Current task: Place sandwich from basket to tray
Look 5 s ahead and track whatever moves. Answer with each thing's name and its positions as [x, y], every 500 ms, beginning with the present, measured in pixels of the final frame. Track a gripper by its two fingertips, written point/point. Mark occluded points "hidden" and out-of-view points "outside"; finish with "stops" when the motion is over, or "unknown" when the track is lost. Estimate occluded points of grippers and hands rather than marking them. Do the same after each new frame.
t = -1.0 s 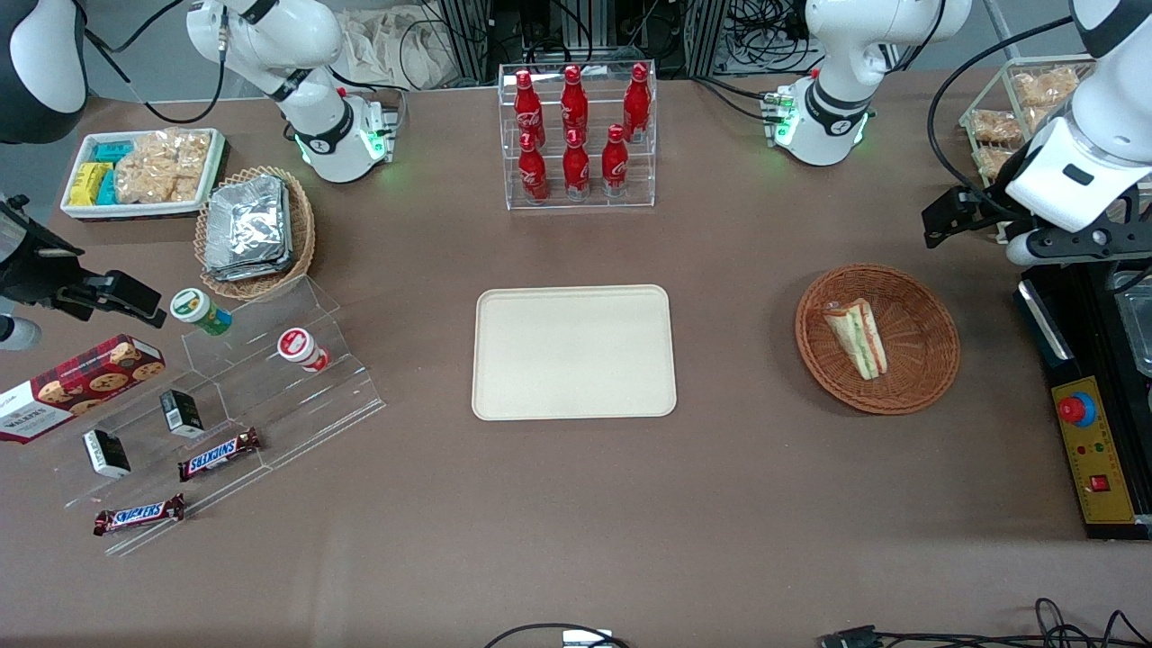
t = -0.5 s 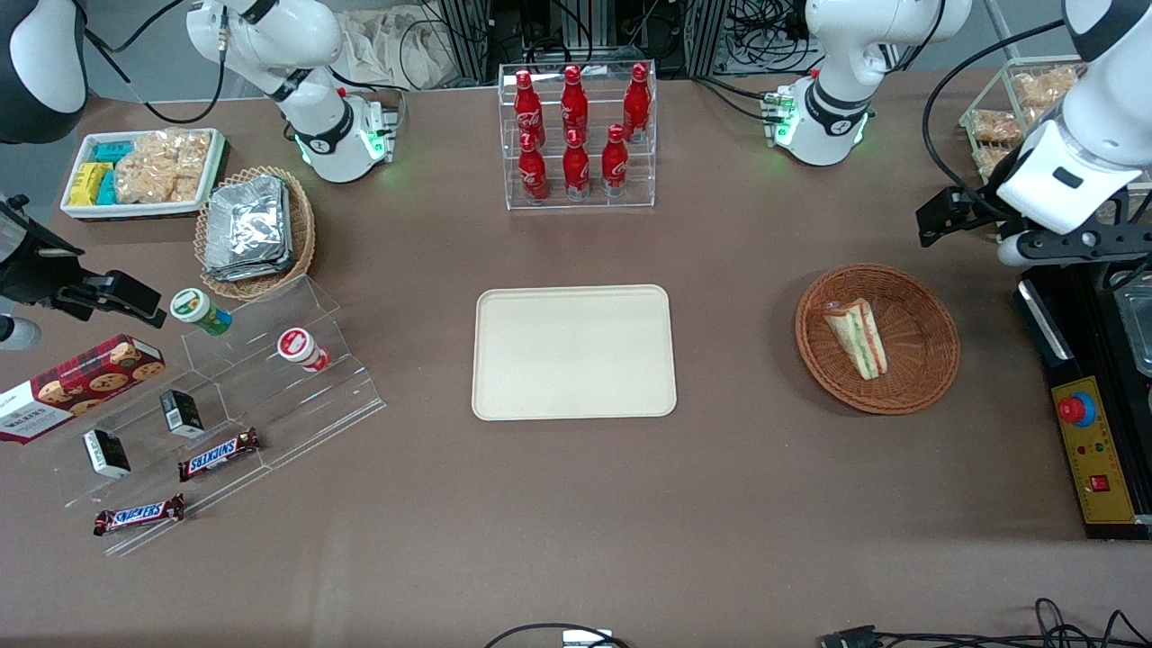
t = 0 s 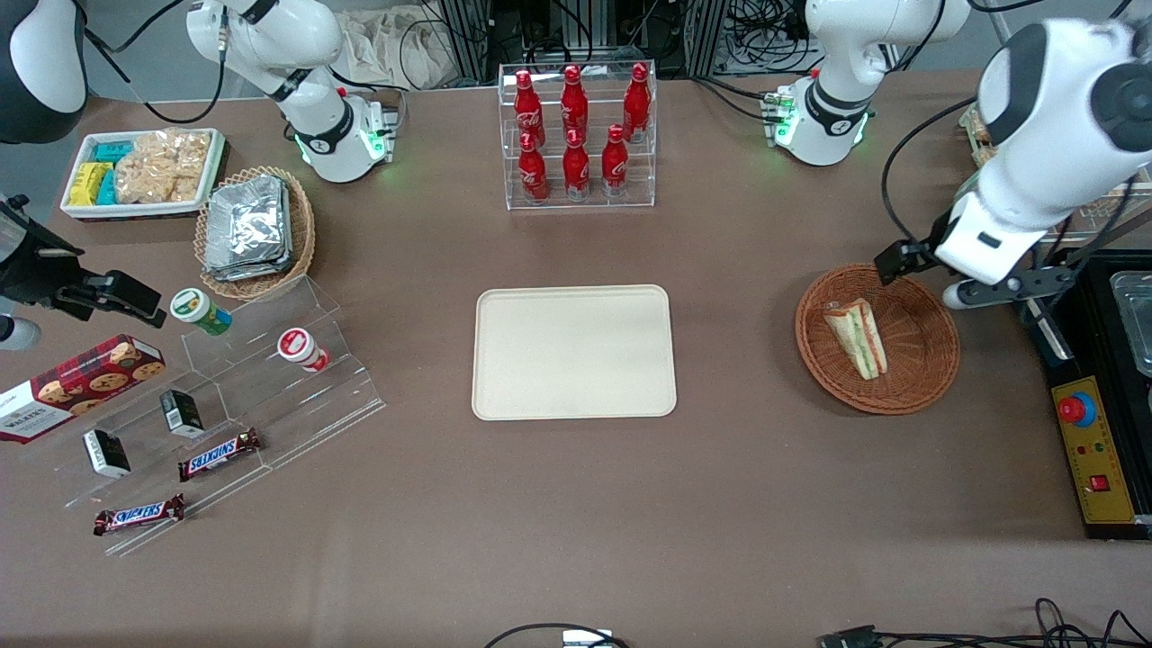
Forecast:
wrapped triangular sandwich: [859, 337] [859, 337] [859, 337] [859, 337] [872, 330] [915, 295] [939, 256] [823, 265] [707, 275] [670, 302] [657, 334]
gripper: [885, 279]/[947, 269] [847, 312]/[896, 298] [832, 321]/[877, 307] [837, 334]/[878, 321] [855, 330]/[869, 326] [922, 280]/[934, 278] [942, 240]/[957, 238] [780, 235]/[794, 235] [677, 238]/[692, 238] [655, 299]/[668, 300] [650, 332]/[661, 333]

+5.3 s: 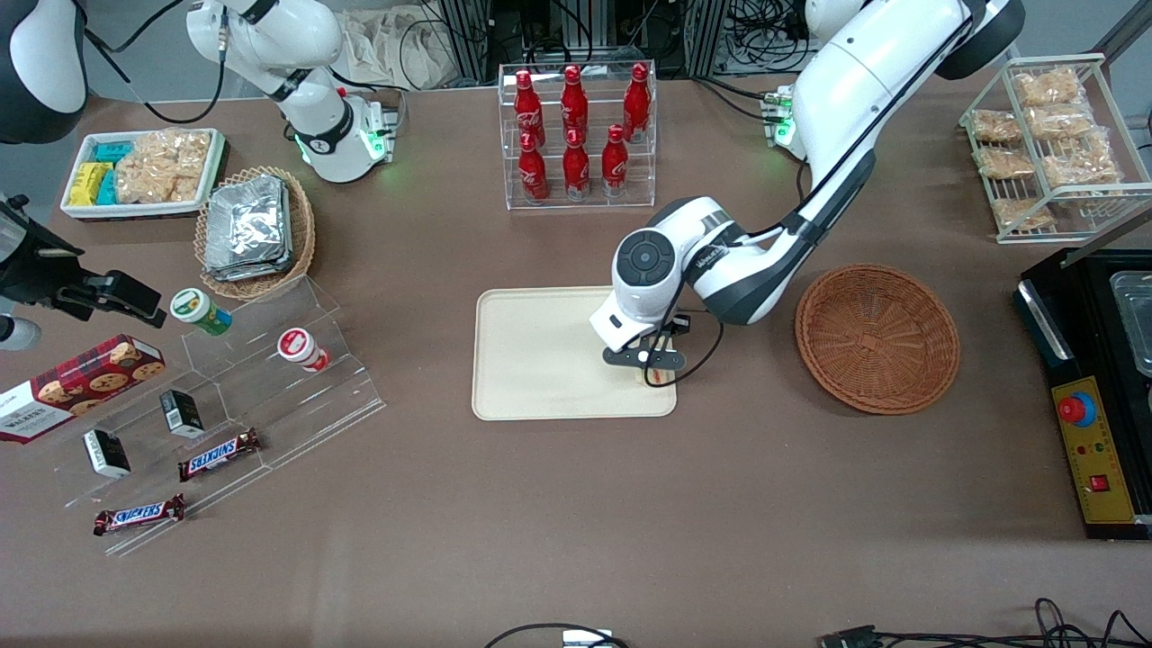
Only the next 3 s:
gripper: [645, 335]/[656, 335] [641, 341]/[652, 342] [632, 341]/[660, 343] [625, 343]/[674, 344] [641, 311]/[700, 308] [820, 276]/[891, 273] [930, 255]/[1004, 254]

